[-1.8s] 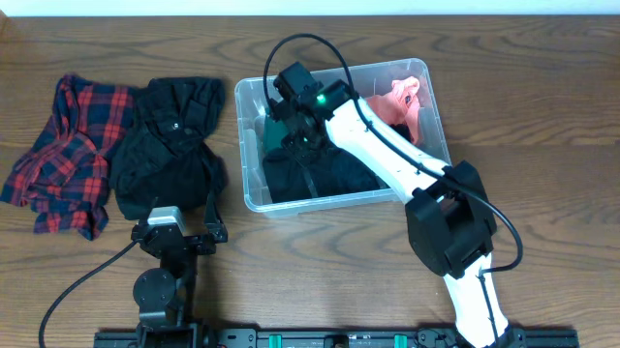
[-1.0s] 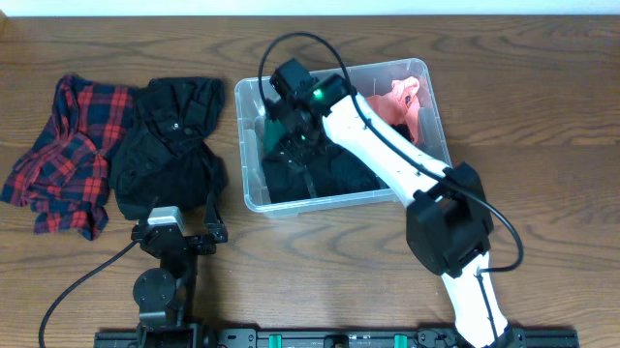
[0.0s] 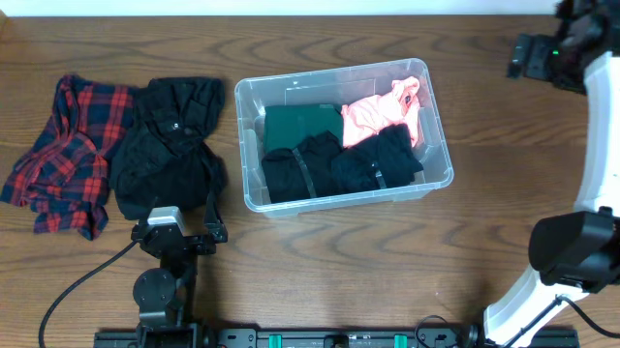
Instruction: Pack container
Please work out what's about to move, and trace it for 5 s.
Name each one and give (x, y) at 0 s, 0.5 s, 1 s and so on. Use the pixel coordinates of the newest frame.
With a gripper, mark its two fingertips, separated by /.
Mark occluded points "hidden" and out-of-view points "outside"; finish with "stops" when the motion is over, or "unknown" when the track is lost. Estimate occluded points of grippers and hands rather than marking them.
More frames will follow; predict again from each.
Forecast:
black garment: (169, 148) (169, 148) (169, 148) (169, 148) (169, 148) (168, 148) (167, 147) (153, 118) (160, 99) (225, 93) (298, 102)
robot's left gripper: (159, 198)/(210, 193) (157, 208)/(206, 198) (163, 145)/(214, 143) (175, 167)/(220, 163) (180, 176)/(221, 174) (182, 178)/(213, 177) (189, 179)/(190, 179) (130, 130)/(131, 130) (131, 97)/(133, 97) (197, 80)/(199, 80) (275, 88)/(276, 88)

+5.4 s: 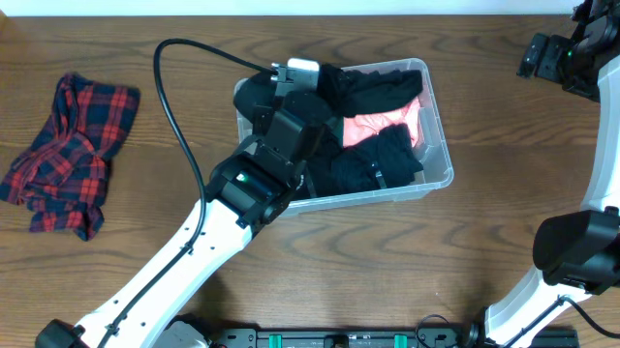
black garment: (322, 102) (331, 103) (348, 138) stops
red plaid shirt: (71, 155) (71, 155) (71, 155) (71, 155) (71, 155) (71, 155) (71, 155) (71, 155) (71, 155) (69, 155) (56, 164)
robot's left gripper: (291, 90)/(292, 91) (306, 99)/(307, 99) (294, 86)/(326, 88) (333, 103)/(338, 106) (321, 152)/(322, 152) (322, 150)/(323, 151) (228, 98)/(275, 126) (95, 142)/(149, 144) (105, 155)/(148, 159) (79, 142)/(121, 142) (78, 159)/(80, 158)

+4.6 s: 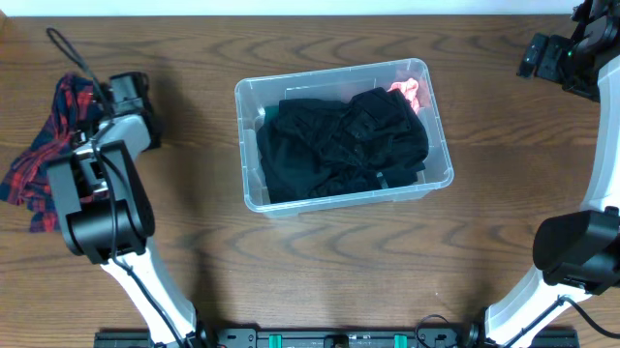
red plaid shirt: (69, 156) (52, 166) (96, 115) (199, 63) (316, 92) (336, 109) (351, 130) stops
robot's left gripper: (69, 144)/(111, 143) (79, 158)/(80, 158) (76, 101)/(78, 101) (199, 47)/(201, 48) (294, 76)/(295, 76) (305, 93)/(323, 102) (333, 97)/(352, 105) (337, 143)/(341, 146) (348, 151)/(351, 153) (328, 142)/(345, 155) (292, 131)/(338, 161)

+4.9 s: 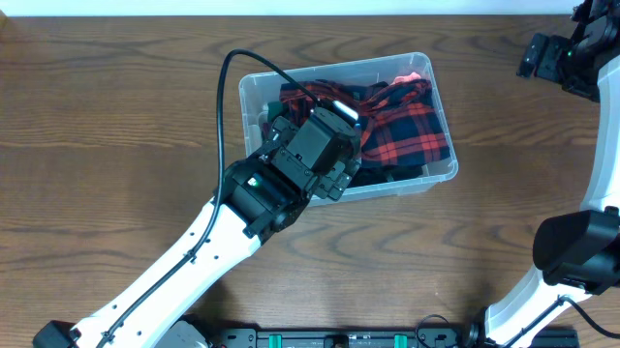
robot's left gripper: (293, 130)/(340, 160) (246, 154)/(297, 176) (153, 134)/(218, 137) (157, 167)/(216, 174) (168, 187)/(221, 190) (167, 195)/(218, 196) stops
robot's right gripper: (527, 68)/(581, 87) (527, 68)/(581, 87) (527, 68)/(581, 87) (527, 68)/(581, 87) (527, 68)/(581, 87) (527, 68)/(581, 87) (527, 68)/(581, 87) (527, 68)/(581, 87) (494, 71)/(552, 84) (465, 118)/(521, 122) (438, 175)/(493, 158)

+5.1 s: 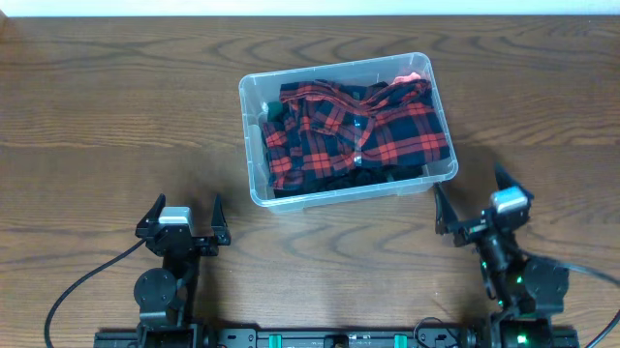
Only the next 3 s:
robot's right gripper: (439, 183)/(494, 169) (455, 190)/(509, 188) (461, 192)/(514, 194) stops

